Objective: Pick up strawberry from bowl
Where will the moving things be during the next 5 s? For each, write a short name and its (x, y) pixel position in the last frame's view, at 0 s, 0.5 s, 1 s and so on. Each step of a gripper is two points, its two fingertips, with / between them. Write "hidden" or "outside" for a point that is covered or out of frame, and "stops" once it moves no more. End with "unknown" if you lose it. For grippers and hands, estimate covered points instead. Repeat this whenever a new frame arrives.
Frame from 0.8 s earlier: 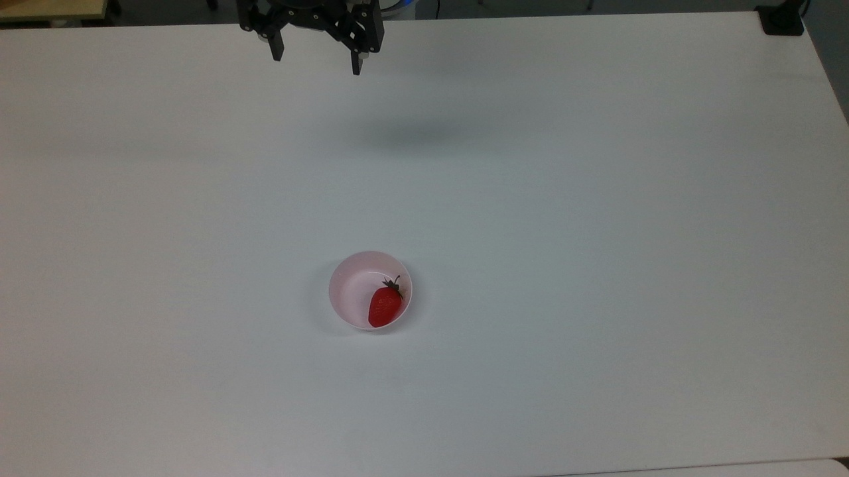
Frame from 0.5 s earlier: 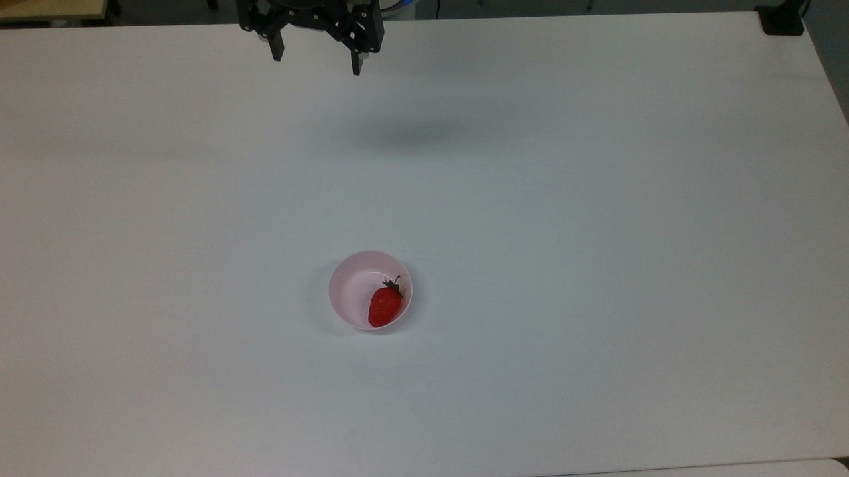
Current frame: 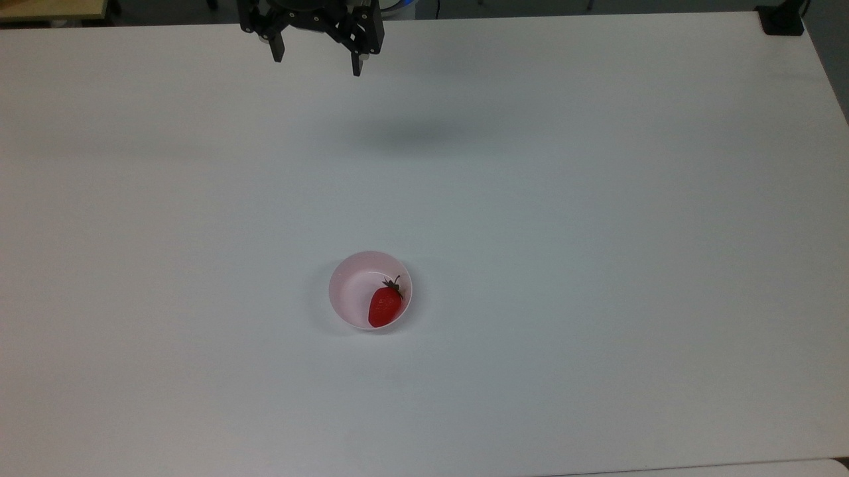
red strawberry: (386, 303) (386, 303) (386, 303) (386, 303) (386, 303) (386, 303) (386, 303) (384, 303) (379, 302) (371, 299) (363, 300)
gripper: (282, 57)/(353, 69) (289, 106)/(359, 117) (323, 180)/(390, 187) (342, 228)/(406, 237) (352, 241)/(399, 268) (356, 259)/(388, 291) (358, 271)/(386, 301) (361, 281)/(388, 309) (365, 287)/(387, 310) (364, 285)/(390, 313) (367, 294)/(384, 312)

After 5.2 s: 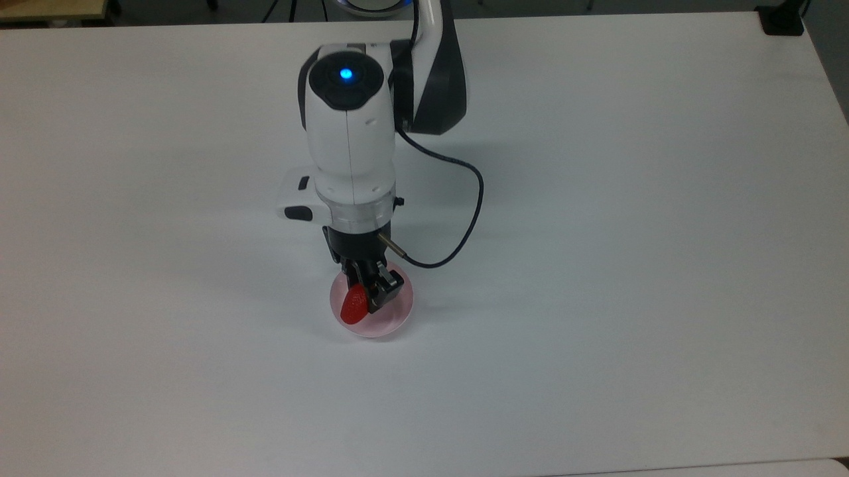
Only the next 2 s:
red strawberry: (357, 301) (336, 260) (240, 239) (192, 228) (196, 230)
gripper: (357, 291)/(374, 309) (333, 249)/(357, 262) (224, 232)/(251, 236) (180, 225)/(210, 228) (165, 223)/(224, 227)

